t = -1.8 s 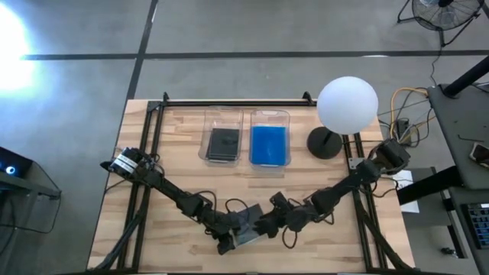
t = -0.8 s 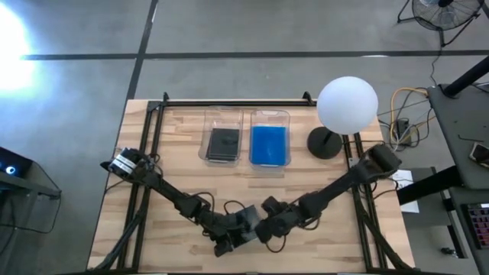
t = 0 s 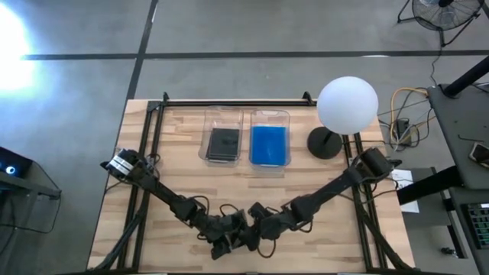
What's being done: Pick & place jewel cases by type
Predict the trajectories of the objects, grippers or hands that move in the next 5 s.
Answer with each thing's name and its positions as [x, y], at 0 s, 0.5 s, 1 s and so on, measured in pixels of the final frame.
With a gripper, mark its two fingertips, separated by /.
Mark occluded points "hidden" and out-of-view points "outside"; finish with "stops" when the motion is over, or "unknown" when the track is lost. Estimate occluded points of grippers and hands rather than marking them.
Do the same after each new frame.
black jewel case: [240, 228] [233, 197] [226, 166] [220, 141] [221, 142] [222, 141] [222, 140] stops
robot's left gripper: [229, 245]/[230, 250] [227, 243]/[229, 249] [202, 240]/[204, 245] [197, 213]/[198, 215] [196, 207]/[198, 209] [196, 205]/[198, 207] [196, 205]/[198, 207] [197, 203]/[199, 205] [198, 201]/[200, 202] [203, 198]/[204, 200] [210, 184]/[208, 188]
robot's right gripper: [239, 238]/[243, 233] [245, 237]/[246, 236] [245, 216]/[245, 215] [231, 137]/[231, 136] [230, 144]/[230, 143] [228, 144]/[229, 139] [225, 110]/[231, 100] [224, 148]/[228, 136] [273, 178]/[278, 169] [293, 184]/[288, 175] [306, 172]/[301, 164]

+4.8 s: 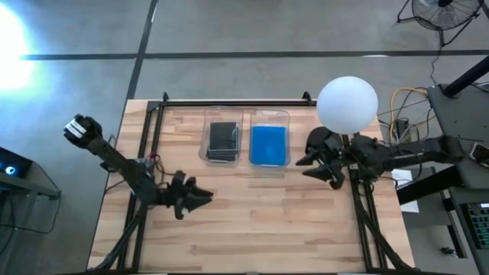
robot's left gripper: [212, 196]/[211, 199] [201, 177]/[199, 182] [187, 156]/[187, 160] [185, 153]/[186, 157] [185, 154]/[186, 157] [185, 154]/[186, 157] [180, 138]/[181, 140] [190, 146]/[189, 152] [194, 159]/[193, 166] stops
robot's right gripper: [301, 172]/[295, 164] [312, 170]/[307, 163] [312, 174]/[308, 166] stops

